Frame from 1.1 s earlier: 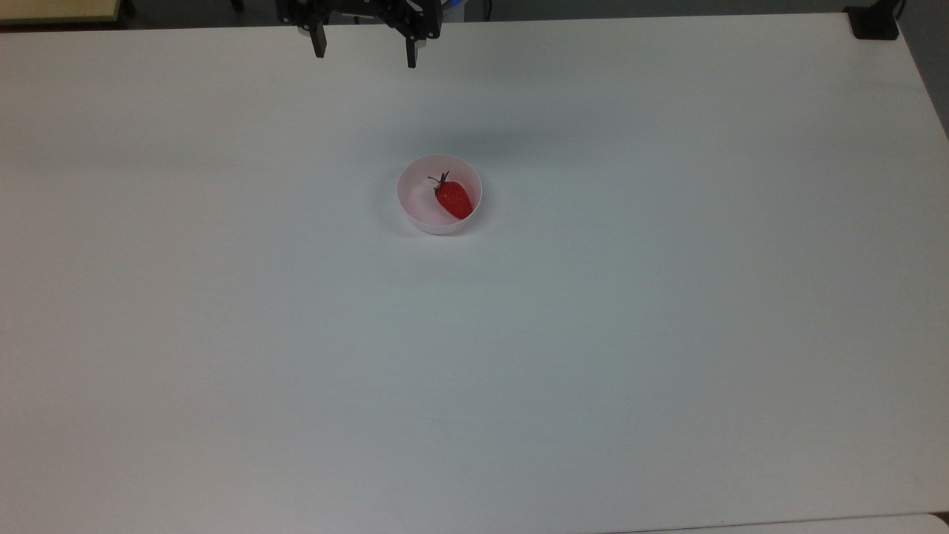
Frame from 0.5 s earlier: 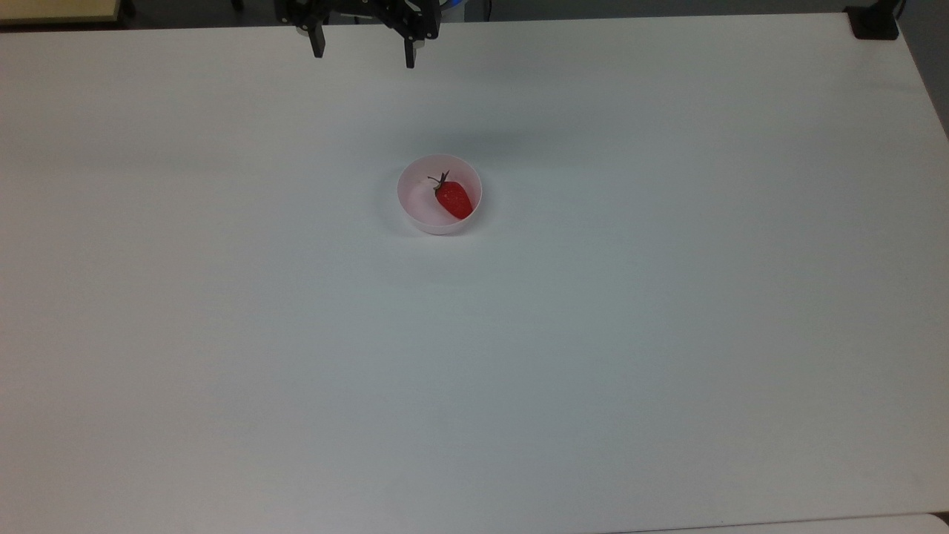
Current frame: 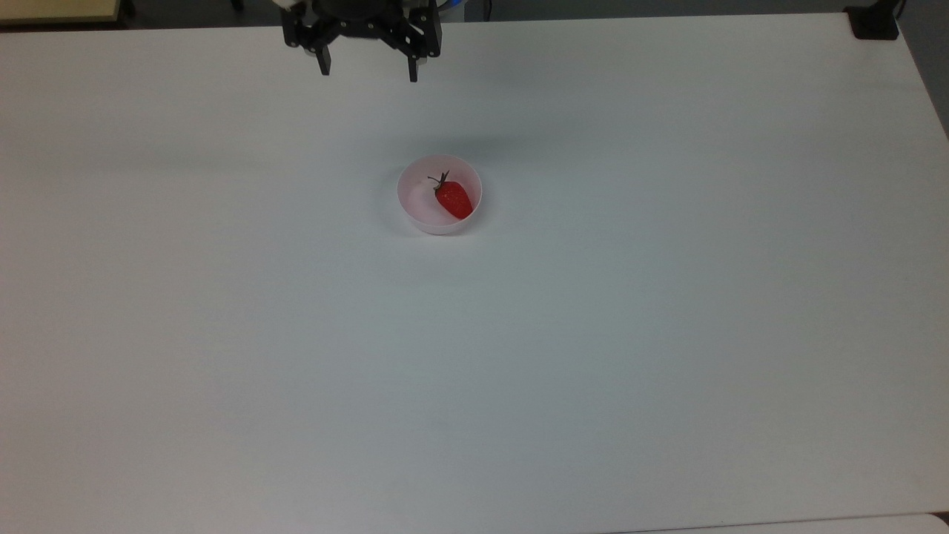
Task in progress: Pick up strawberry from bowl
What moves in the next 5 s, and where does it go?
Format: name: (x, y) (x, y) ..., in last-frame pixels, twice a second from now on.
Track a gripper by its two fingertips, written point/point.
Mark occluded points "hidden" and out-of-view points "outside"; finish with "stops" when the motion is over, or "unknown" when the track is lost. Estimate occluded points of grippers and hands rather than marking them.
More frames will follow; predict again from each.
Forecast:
red strawberry: (452, 197) (452, 197) (452, 197) (452, 197) (450, 198) (439, 201) (426, 189) (357, 178) (251, 196) (236, 203) (231, 202)
gripper: (330, 70)/(409, 76) (362, 129)/(420, 128) (397, 172)/(449, 167) (412, 193)/(461, 187) (417, 202)/(463, 196) (424, 205)/(449, 203) (417, 188)/(444, 185) (342, 175)/(370, 175) (232, 198)/(266, 200) (194, 177)/(267, 183) (264, 88)/(346, 99)

